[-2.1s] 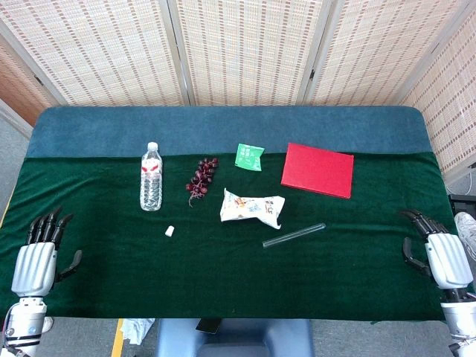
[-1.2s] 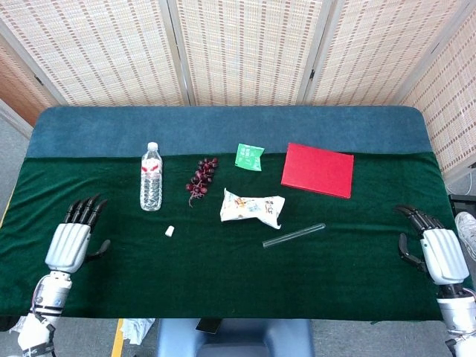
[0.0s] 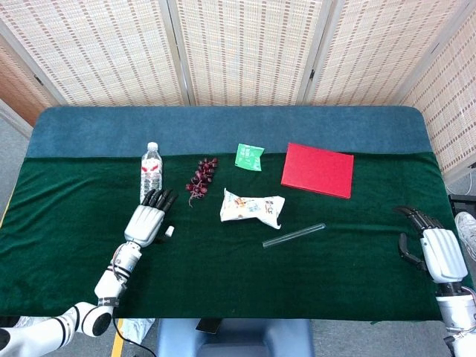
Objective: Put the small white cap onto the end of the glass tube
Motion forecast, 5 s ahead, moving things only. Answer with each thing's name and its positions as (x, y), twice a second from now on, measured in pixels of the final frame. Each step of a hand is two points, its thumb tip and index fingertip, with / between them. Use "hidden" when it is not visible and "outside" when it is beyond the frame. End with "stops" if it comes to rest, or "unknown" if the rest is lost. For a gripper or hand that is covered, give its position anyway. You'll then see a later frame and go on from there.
left hand: (167, 237)/(177, 195) (171, 233)/(178, 190) (169, 227)/(175, 184) (169, 225)/(176, 182) (169, 223)/(177, 180) (162, 235)/(170, 201) (164, 234)/(169, 207) (170, 231)/(174, 214) (173, 228)/(175, 217) (172, 227)/(174, 218) (169, 227)/(171, 217)
right hand: (402, 234)/(394, 208) (405, 234)/(397, 208) (405, 234)/(397, 209) (407, 235)/(401, 208) (411, 236)/(405, 209) (409, 236)/(404, 210) (409, 237)/(403, 211) (409, 237)/(403, 211) (409, 237)/(402, 211) (407, 237)/(402, 211) (398, 235)/(391, 212)

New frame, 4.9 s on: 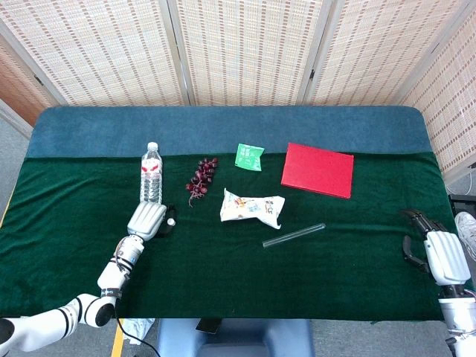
small white cap: (171, 222) (161, 222) (151, 229) (150, 232) (150, 233) (150, 234) (149, 234) (149, 234) (151, 225) (172, 218) (186, 222)
glass tube: (294, 235) (294, 235) (294, 235) (294, 235) (294, 235) (294, 235) (294, 235) (292, 235) (285, 230) (258, 229) (240, 229)
left hand: (171, 227)/(173, 217) (161, 227)/(164, 216) (150, 234)/(152, 223) (150, 236)/(151, 225) (149, 237)/(150, 227) (149, 238)/(150, 228) (148, 238)/(150, 228) (147, 238)/(149, 228) (149, 230)/(150, 219) (169, 224)/(169, 211) (183, 227)/(183, 215)
right hand: (407, 237)/(400, 211) (374, 231)/(364, 213) (322, 236)/(318, 225) (303, 243)/(295, 223) (294, 243)/(284, 222) (297, 238)/(289, 222) (297, 237)/(292, 225) (295, 236)/(291, 225) (287, 234)/(283, 225) (258, 234)/(256, 223) (240, 234)/(238, 223)

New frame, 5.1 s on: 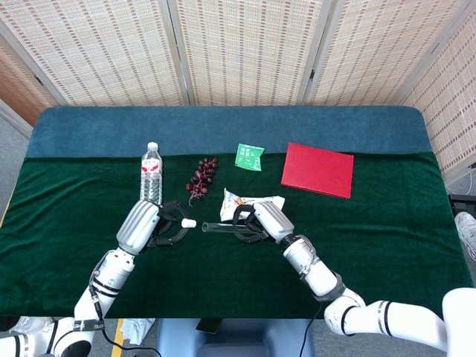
small white cap: (189, 223) (193, 225) (195, 227) (195, 227) (196, 228) (196, 229) (197, 231) (201, 240) (207, 252) (208, 255) (210, 256)
glass tube: (237, 229) (233, 228) (233, 228) (233, 227) (233, 227) (233, 227) (234, 228) (237, 234) (240, 245) stops
left hand: (186, 228)/(186, 216) (190, 231)/(191, 218) (192, 232)/(193, 220) (192, 233)/(193, 220) (192, 234)/(194, 221) (194, 235)/(195, 222) (194, 237)/(196, 216) (186, 241)/(192, 192) (171, 237)/(172, 188) (166, 237)/(166, 189) (156, 234)/(154, 184)
right hand: (237, 234)/(234, 223) (233, 234)/(231, 223) (230, 234)/(228, 222) (230, 234)/(228, 222) (228, 234)/(226, 222) (226, 234)/(224, 222) (227, 235)/(225, 223) (239, 238)/(236, 228) (244, 249)/(241, 239) (245, 248)/(242, 237) (257, 232)/(248, 219)

